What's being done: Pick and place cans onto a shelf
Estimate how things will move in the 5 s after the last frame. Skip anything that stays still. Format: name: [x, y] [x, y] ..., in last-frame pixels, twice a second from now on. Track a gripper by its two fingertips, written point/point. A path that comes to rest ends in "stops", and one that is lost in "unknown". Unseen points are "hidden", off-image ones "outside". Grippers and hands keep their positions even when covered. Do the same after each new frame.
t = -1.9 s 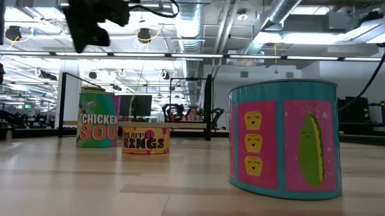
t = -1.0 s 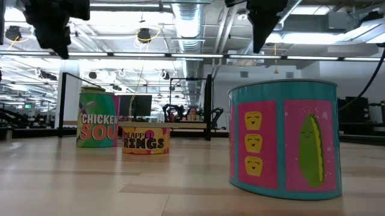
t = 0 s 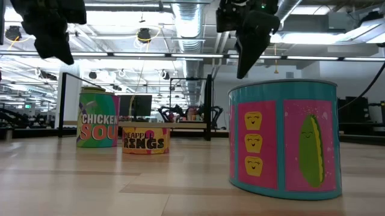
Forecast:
green pears can: hidden hidden hidden hidden hidden hidden hidden hidden [241, 119] [153, 38] [155, 79]
robot's left gripper: [72, 63]/[72, 63] [64, 53]/[64, 53] [63, 52]/[63, 52] [63, 51]/[63, 51] [63, 52]/[63, 51] [64, 52]/[64, 52] [64, 52]/[64, 52] stops
robot's right gripper: [240, 77]/[239, 79] [235, 88]/[235, 92] [241, 87]/[240, 91] [247, 92]/[244, 96] [246, 92]/[244, 95] [246, 92]/[244, 95] [246, 92]/[244, 95] [246, 104]/[244, 106] [238, 96]/[238, 96] [170, 26]/[170, 26] [166, 64]/[166, 64]

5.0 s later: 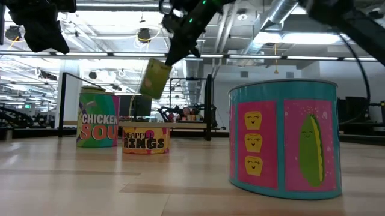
green pears can: [155, 79] [170, 96] [178, 103] [180, 105] [180, 105] [180, 105] [180, 105] [180, 105] [180, 105] [148, 105] [131, 105]
robot's left gripper: [67, 52]/[67, 52] [67, 52]/[67, 52] [67, 52]/[67, 52] [67, 52]/[67, 52] [67, 52]/[67, 51] [146, 4]/[146, 4] [184, 38]/[184, 38] [199, 68]/[199, 68] [193, 88]/[193, 88] [162, 96]/[162, 96] [145, 98]/[145, 98]
robot's right gripper: [166, 64]/[166, 64] [175, 82]/[175, 82] [185, 87]/[186, 87] [185, 87]/[187, 88] [178, 71]/[181, 73] [224, 2]/[224, 9] outside outside stops

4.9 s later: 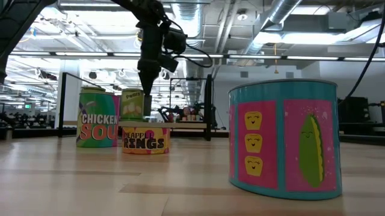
robot's left gripper: [147, 97]/[147, 97] [139, 92]/[139, 92] [130, 91]/[130, 91] [135, 93]/[135, 93] [122, 90]/[122, 90] [126, 91]/[126, 91] [124, 90]/[124, 90] [125, 71]/[125, 71] [109, 85]/[109, 85] [102, 96]/[102, 96] [98, 95]/[98, 95]

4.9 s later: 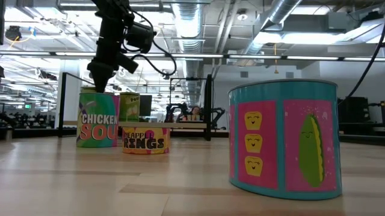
chicken soup can: [97, 120] [97, 120] [97, 120] [97, 120] [97, 120] [97, 120] [97, 120] [97, 120] [108, 114] [125, 105] [142, 95]
robot's left gripper: [100, 95]/[100, 95] [115, 91]/[115, 91] [142, 93]/[142, 93] [140, 95]/[140, 95] [140, 94]/[140, 94] [143, 69]/[143, 69] [114, 61]/[114, 60] [100, 81]/[101, 81] [92, 99]/[94, 99] [94, 106]/[96, 105] [119, 94]/[119, 94]

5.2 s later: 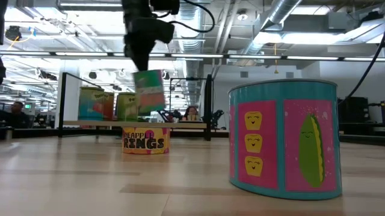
chicken soup can: [149, 91] [155, 87] [156, 98] [156, 104] [153, 107] [153, 108] [154, 109] [154, 109] [153, 109] [151, 110] [149, 110]
robot's left gripper: [145, 78]/[145, 78] [148, 74]/[148, 74] [154, 84]/[154, 84] [156, 91]/[156, 91] [153, 94]/[153, 94] [153, 97]/[153, 97] [154, 97]/[155, 97] [170, 91]/[170, 91] [161, 102]/[160, 102] [162, 102]/[161, 102] [152, 98]/[151, 99]

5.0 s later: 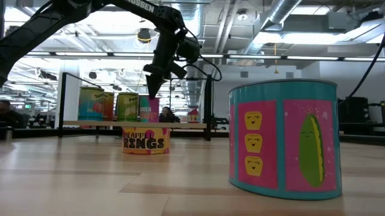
small orange patterned can: hidden hidden hidden hidden hidden hidden hidden hidden [207, 103] [195, 106] [183, 110]
robot's left gripper: [152, 98]/[151, 99] [153, 99]/[152, 99] [172, 87]/[171, 87] [239, 74]/[240, 73] [268, 92]/[268, 92] [281, 103]/[282, 106] [273, 123]/[273, 130] [262, 123]/[262, 123] [199, 81]/[199, 81] [185, 70]/[185, 70] [183, 98]/[183, 98]

